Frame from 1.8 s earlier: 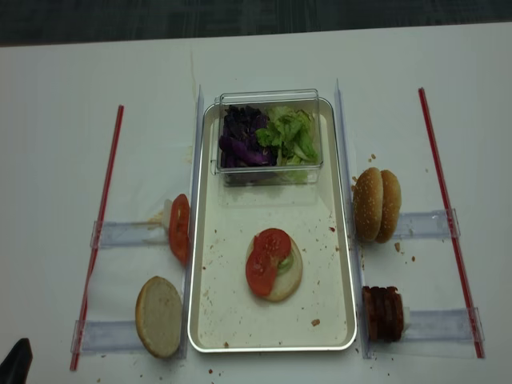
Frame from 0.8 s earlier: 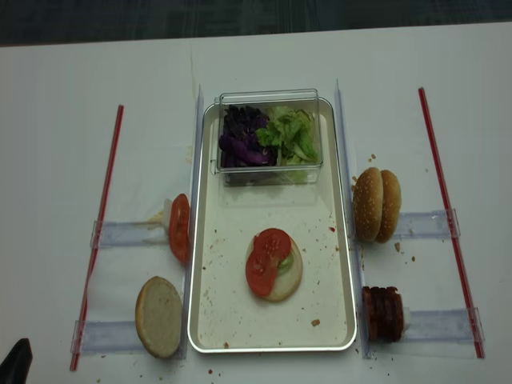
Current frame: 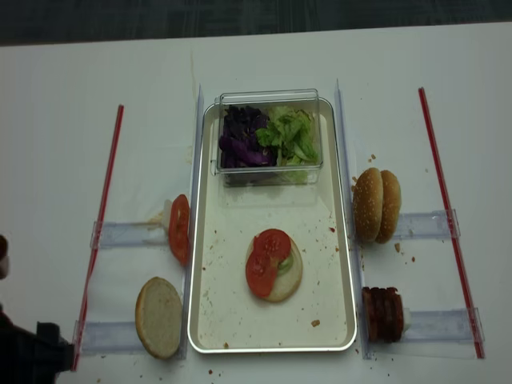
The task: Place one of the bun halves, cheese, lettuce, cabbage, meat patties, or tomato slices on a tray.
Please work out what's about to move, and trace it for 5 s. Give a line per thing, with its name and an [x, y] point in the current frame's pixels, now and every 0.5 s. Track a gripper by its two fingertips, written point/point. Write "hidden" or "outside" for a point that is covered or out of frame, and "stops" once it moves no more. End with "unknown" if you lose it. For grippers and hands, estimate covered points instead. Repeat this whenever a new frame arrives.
black robot gripper: [0, 382]/[53, 382] [9, 355]/[66, 347] [29, 278]/[83, 270] [57, 168]/[103, 164] [103, 126]/[143, 123] [172, 132]/[205, 131] [226, 140]/[254, 139] [230, 149]/[257, 149] [234, 156]/[256, 156] [240, 154]/[253, 156] [243, 142]/[252, 145]

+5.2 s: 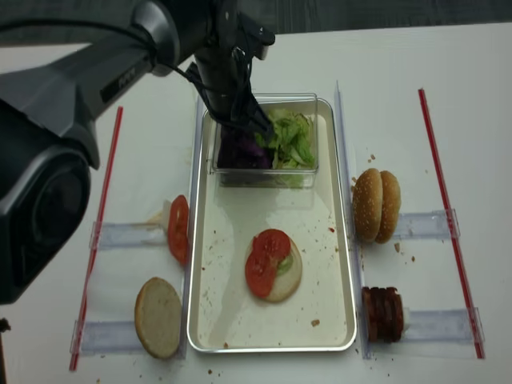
purple cabbage leaf: [246, 145] [239, 104] [226, 132] [213, 160] [212, 191] [247, 232] [264, 253] [268, 258] [271, 260] [273, 261] [261, 263]
black robot gripper: [242, 136]/[252, 139] [235, 99]/[245, 102] [221, 128]/[232, 131] [208, 156]/[218, 160] [207, 188]/[217, 193] [244, 230]/[254, 235] [261, 251]/[272, 256] [266, 256]/[277, 261] [269, 258]/[280, 263] [268, 257]/[283, 264] [263, 255]/[281, 269]

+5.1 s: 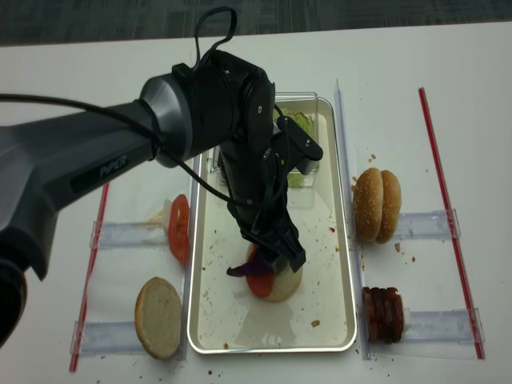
black robot gripper: [262, 255]/[280, 270] [268, 250]/[283, 265] [268, 222]/[283, 229] [186, 181]/[213, 185] [98, 139]/[138, 141] [36, 154]/[86, 154] [21, 268]/[75, 267] [1, 380]/[52, 379] [0, 365]/[41, 362] [0, 350]/[34, 346] [0, 346]/[34, 342]

